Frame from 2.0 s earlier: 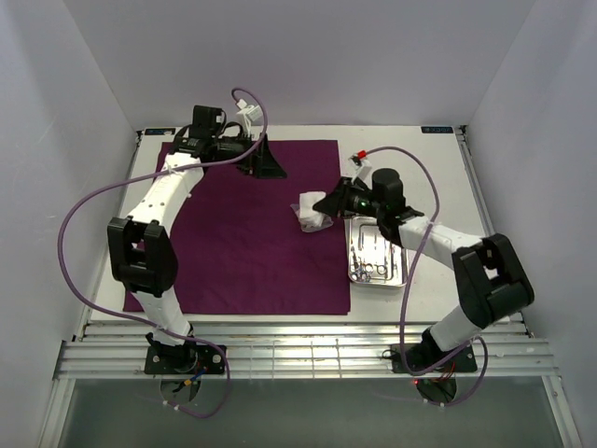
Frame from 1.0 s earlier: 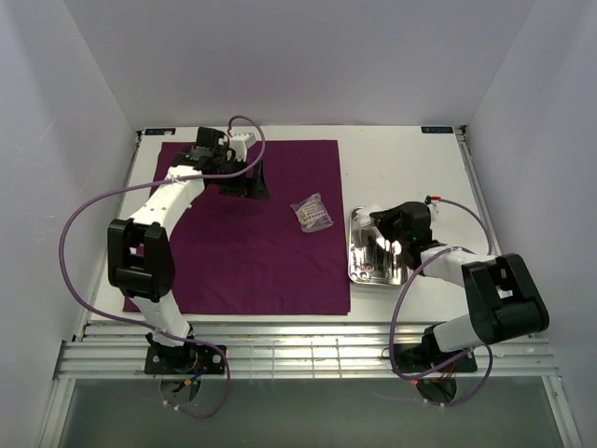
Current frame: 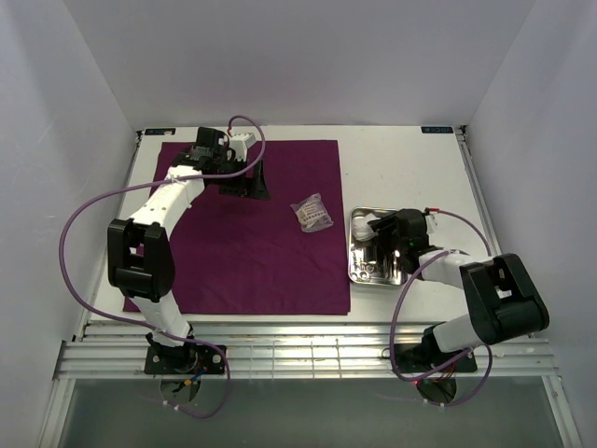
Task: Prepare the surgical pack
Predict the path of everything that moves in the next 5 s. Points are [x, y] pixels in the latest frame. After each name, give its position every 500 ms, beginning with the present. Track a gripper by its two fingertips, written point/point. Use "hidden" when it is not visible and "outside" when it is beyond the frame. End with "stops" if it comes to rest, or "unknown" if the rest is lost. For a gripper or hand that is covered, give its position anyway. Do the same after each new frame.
clear plastic packet: [312, 214] [312, 214] [312, 214] [312, 214] [312, 214] [312, 214] [312, 213] [322, 209] [353, 223] [371, 258] [369, 259]
robot's left gripper: [246, 195]/[270, 198] [247, 195]/[270, 198] [246, 194]/[269, 198] [244, 194]/[268, 197] [243, 197]/[267, 200] [225, 201]/[252, 205] [216, 203]/[243, 207] stops
robot's right gripper: [372, 221]/[378, 233] [383, 223]/[384, 225] [371, 244]/[371, 244] [368, 240]/[369, 240] [365, 235]/[368, 236] [302, 197]/[330, 191] [305, 218]/[318, 213] [313, 203]/[314, 203] [360, 241]/[361, 241] [370, 257]/[371, 257] [362, 238]/[384, 238]

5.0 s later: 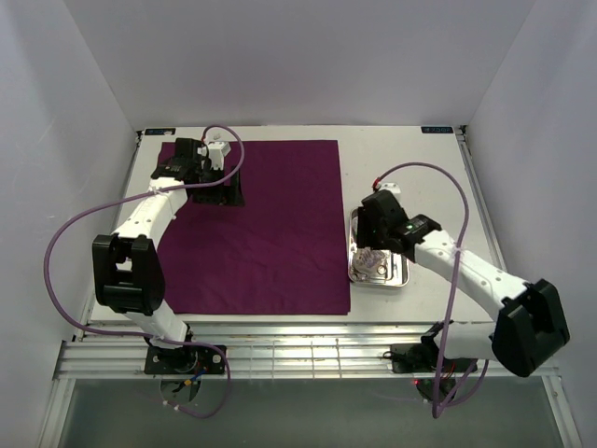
white gauze pad: [368, 223] [368, 223] [366, 223] [363, 220] [347, 204] [303, 202] [282, 210] [261, 219] [256, 221] [244, 217] [222, 213]
clear plastic packet: [369, 259] [369, 259] [369, 259] [367, 255] [353, 240] [319, 235] [300, 240] [281, 246] [278, 246] [270, 238] [250, 232]
steel instrument tray: [378, 246] [378, 246] [377, 246] [375, 242] [361, 227] [320, 221] [301, 227] [281, 233] [277, 233] [268, 226] [246, 220]
robot's left gripper: [217, 202]/[244, 204] [218, 202]/[244, 204] [218, 202]/[244, 204] [218, 202]/[244, 204] [218, 202]/[244, 204] [217, 204]/[243, 206] [223, 214]/[241, 216] [233, 214]/[240, 215] [239, 215]/[241, 215] [234, 215]/[234, 215] [193, 212]/[193, 212]
robot's right gripper: [362, 238]/[384, 238] [402, 244]/[423, 247] [399, 251]/[404, 251] [400, 247]/[402, 247] [390, 230]/[391, 230] [335, 218]/[336, 218] [297, 225]/[299, 224] [290, 221]/[297, 218] [308, 217]/[318, 213] [343, 247]/[357, 246] [341, 264]/[359, 262]

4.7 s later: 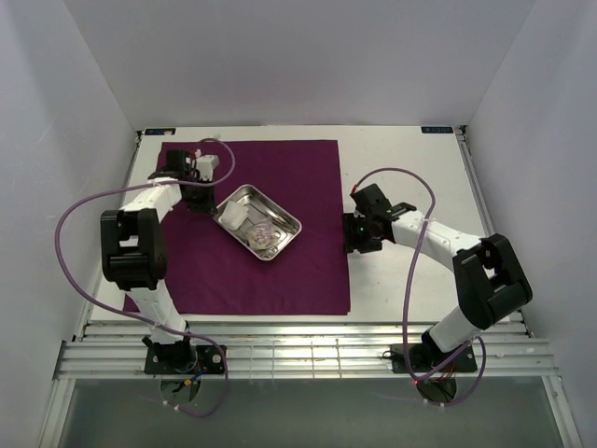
white gauze pad: [233, 215] [212, 212] [208, 212] [241, 220] [272, 221] [278, 221] [278, 221] [278, 221] [276, 225] [272, 238] [270, 245]
clear plastic packet: [261, 234] [241, 230] [238, 228] [274, 229] [308, 222] [315, 220] [315, 220] [315, 220] [313, 223] [309, 237] [307, 245]
steel instrument tray: [257, 222] [236, 217] [231, 216] [266, 219] [297, 214] [303, 213] [303, 213] [303, 213] [302, 216] [298, 229] [296, 237]
purple cloth: [244, 229] [244, 229] [245, 227] [280, 230] [305, 225] [310, 224] stops
robot's left gripper: [215, 213]/[215, 213] [189, 211]/[189, 211] [177, 205]/[194, 207] [177, 185]/[198, 185] [179, 193]/[199, 191] [234, 198]/[250, 200] [255, 217]/[265, 217] [262, 218]/[267, 218] [264, 221]/[267, 221] [256, 239]/[258, 239] [255, 243]/[258, 243]
robot's right gripper: [344, 251]/[360, 250] [333, 271]/[352, 268] [340, 264]/[341, 264] [383, 243]/[384, 243] [413, 201]/[422, 203] [365, 202]/[380, 202] [341, 220]/[348, 220] [341, 221]/[343, 221] [340, 222]/[342, 222] [335, 243]/[336, 243] [336, 247]/[337, 248]

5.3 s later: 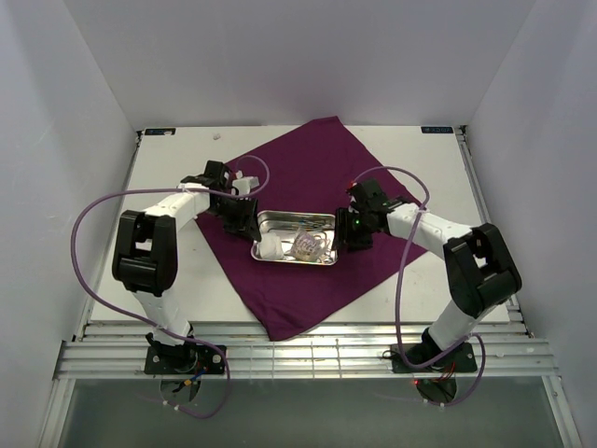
purple cloth: [310, 224] [310, 224] [310, 224] [310, 223] [310, 222] [312, 212] [314, 198] stops
robot's left gripper: [250, 240]/[262, 240] [235, 219]/[250, 221] [194, 224]/[211, 224] [198, 227]/[215, 226] [200, 227]/[216, 226] [203, 216]/[218, 216] [214, 193]/[227, 193] [239, 197]/[251, 198] [246, 182]/[258, 184] [257, 193]/[268, 194] [259, 193]/[270, 194]
robot's right gripper: [333, 247]/[348, 248] [338, 239]/[355, 234] [285, 331]/[289, 308] [264, 335]/[273, 307] [271, 318]/[272, 315] [285, 249]/[286, 248] [290, 175]/[291, 174] [287, 184]/[300, 164] [301, 156]/[322, 149] [308, 187]/[324, 188] [305, 185]/[307, 186]

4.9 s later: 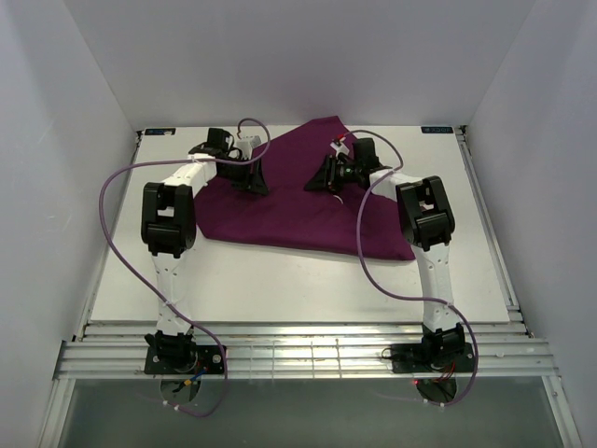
robot's left gripper: [259, 193]/[270, 194] [258, 191]/[270, 192] [256, 183]/[269, 185] [260, 180]/[272, 182] [289, 160]/[293, 162] [289, 189]/[293, 190] [285, 204]/[288, 205] [266, 147]/[275, 150] [249, 202]/[252, 203] [257, 236]/[259, 236] [262, 240]/[265, 241]
robot's right gripper: [305, 186]/[309, 189] [305, 178]/[306, 178] [316, 158]/[317, 158] [321, 169]/[332, 171] [324, 156]/[324, 156] [316, 189]/[317, 189] [316, 196]/[317, 196] [345, 160]/[348, 160] [363, 208]/[363, 207] [358, 232]/[358, 232] [356, 232]/[357, 232]

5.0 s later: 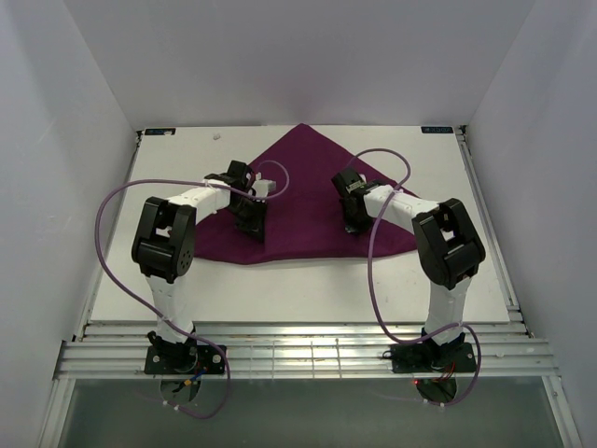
robot's left gripper: [263, 240]/[265, 241] [261, 220]/[264, 221] [263, 221]/[266, 222] [263, 223]/[266, 224] [249, 203]/[253, 204] [256, 245]/[260, 246] [262, 252]/[266, 253] [251, 223]/[257, 225] [274, 173]/[281, 175] [290, 201]/[295, 203] [289, 204]/[294, 206]
robot's right gripper: [356, 232]/[357, 232] [361, 218]/[362, 218] [352, 212]/[353, 212] [353, 213]/[353, 213] [363, 209]/[363, 209] [354, 245]/[355, 245] [353, 246]/[353, 246] [361, 218]/[362, 218] [312, 178]/[312, 178] [302, 201]/[302, 201] [308, 197]/[309, 197]

